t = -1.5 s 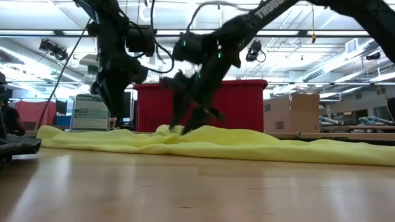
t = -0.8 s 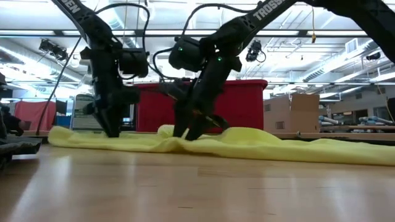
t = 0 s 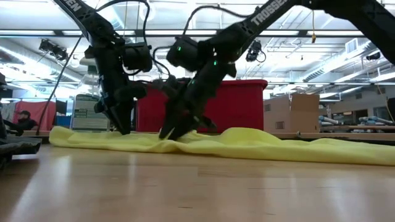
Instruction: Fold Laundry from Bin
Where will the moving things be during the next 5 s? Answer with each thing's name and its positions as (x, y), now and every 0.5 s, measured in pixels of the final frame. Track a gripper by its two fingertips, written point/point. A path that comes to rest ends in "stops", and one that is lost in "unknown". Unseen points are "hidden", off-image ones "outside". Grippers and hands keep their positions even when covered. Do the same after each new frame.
yellow cloth: (227, 146) (227, 146) (227, 146) (227, 146) (227, 146) (227, 146) (220, 148) (211, 152) (211, 152) (211, 152) (204, 148)
robot's left gripper: (125, 135)/(128, 134) (123, 135)/(126, 134) (123, 135)/(126, 134) (120, 136)/(123, 134) (119, 136)/(121, 135) (118, 136)/(120, 135) (99, 145)/(101, 144) (60, 135)/(62, 131) (161, 103)/(167, 98) (171, 135)/(178, 131) (153, 107)/(153, 107)
robot's right gripper: (161, 137)/(168, 142) (158, 136)/(161, 138) (147, 132)/(153, 132) (151, 136)/(155, 135) (156, 140)/(157, 140) (149, 128)/(152, 132) (186, 146)/(190, 149) (230, 111)/(231, 119) (222, 88)/(225, 93) (234, 84)/(237, 89) (258, 98)/(262, 101)

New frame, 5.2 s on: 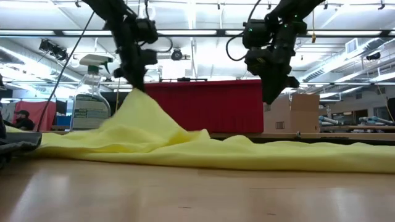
yellow cloth: (200, 146) (206, 149) (209, 150) (209, 150) (206, 149) (206, 149) (205, 146) (208, 131) (202, 132) (198, 137) (195, 140)
robot's left gripper: (143, 95)/(143, 95) (132, 116)/(136, 115) (152, 133)/(159, 131) (150, 144)/(151, 144) (163, 120)/(164, 120) (152, 123)/(152, 123) (156, 120)/(156, 120) (139, 85)/(139, 85) (134, 74)/(134, 74) (100, 100)/(101, 100) (105, 86)/(109, 84)
robot's right gripper: (265, 102)/(268, 104) (292, 116)/(297, 119) (304, 115)/(310, 117) (310, 118)/(314, 119) (326, 139)/(330, 137) (321, 149)/(326, 148) (307, 135)/(307, 135) (317, 98)/(317, 98) (372, 112)/(372, 112) outside (303, 97)/(311, 108)

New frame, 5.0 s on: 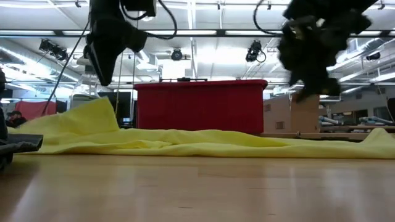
yellow cloth: (194, 141) (194, 141) (193, 141) (185, 137) (174, 133) (164, 128) (164, 128) (164, 128) (163, 127) (160, 124) (171, 133)
robot's left gripper: (105, 86)/(108, 84) (86, 100)/(84, 95) (95, 114)/(86, 110) (102, 127)/(99, 127) (109, 62)/(109, 62) (99, 50)/(99, 50) (97, 50)/(97, 50) (98, 50)/(98, 50) (98, 52)/(98, 52) (92, 82)/(92, 82) (84, 98)/(84, 98)
robot's right gripper: (290, 92)/(298, 104) (189, 94)/(193, 103) (168, 92)/(174, 101) (168, 93)/(174, 102) (157, 74)/(160, 81) (145, 112)/(149, 112) (142, 105)/(146, 103) (135, 113)/(140, 110) (139, 117)/(139, 117) (178, 62)/(178, 62) (166, 108)/(166, 108)

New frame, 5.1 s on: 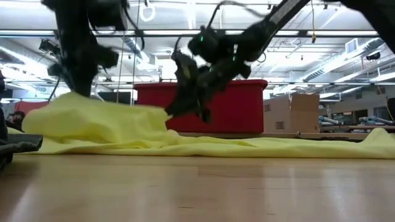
yellow cloth: (173, 134) (188, 138) (204, 141) (219, 145) (231, 148) (244, 150) (260, 155) (284, 168) stops
robot's left gripper: (84, 105)/(84, 105) (85, 122)/(90, 122) (75, 140)/(80, 138) (120, 149)/(124, 148) (136, 134)/(140, 134) (149, 115)/(152, 112) (241, 108)/(249, 99) (332, 91)/(368, 66) outside outside outside
robot's right gripper: (166, 116)/(166, 116) (166, 120)/(172, 129) (174, 107)/(178, 116) (270, 130)/(272, 131) (349, 158)/(350, 158) (256, 83)/(257, 84) outside outside outside outside outside

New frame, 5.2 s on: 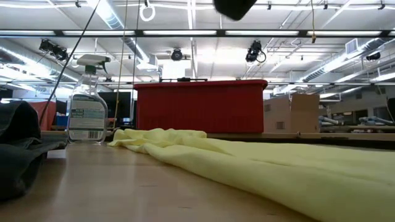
yellow cloth: (286, 168) (286, 168) (286, 168) (291, 169) (300, 163) (308, 153) (305, 154) stops
robot's left gripper: outside outside outside outside outside outside (172, 17)/outside (153, 25)/(167, 3) outside outside outside
robot's right gripper: outside outside outside outside outside (305, 123)/(305, 127) (343, 64)/(338, 71) (377, 117)/(373, 119) (251, 122)/(252, 123) (343, 101)/(342, 102) (256, 109)/(255, 109)

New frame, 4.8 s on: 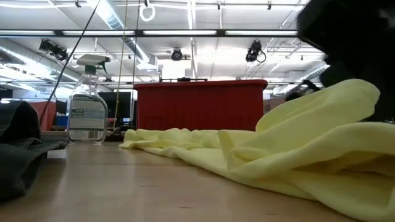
yellow cloth: (304, 153) (301, 154) (298, 156) (295, 161) (293, 159) (293, 160) (296, 153) (306, 110) (272, 122) (252, 135) (251, 139)
robot's left gripper: outside outside outside (328, 124)/(382, 96) (207, 73)/(228, 59) (365, 16)/outside (375, 178)/outside outside (210, 52)/(210, 52) (186, 115)/(194, 117) (205, 67)/(216, 65)
robot's right gripper: (369, 124)/(367, 125) (228, 94)/(228, 95) (367, 69)/(353, 73) outside outside outside outside outside (302, 74)/(301, 75) (273, 127)/(271, 130) (313, 59)/(294, 71)

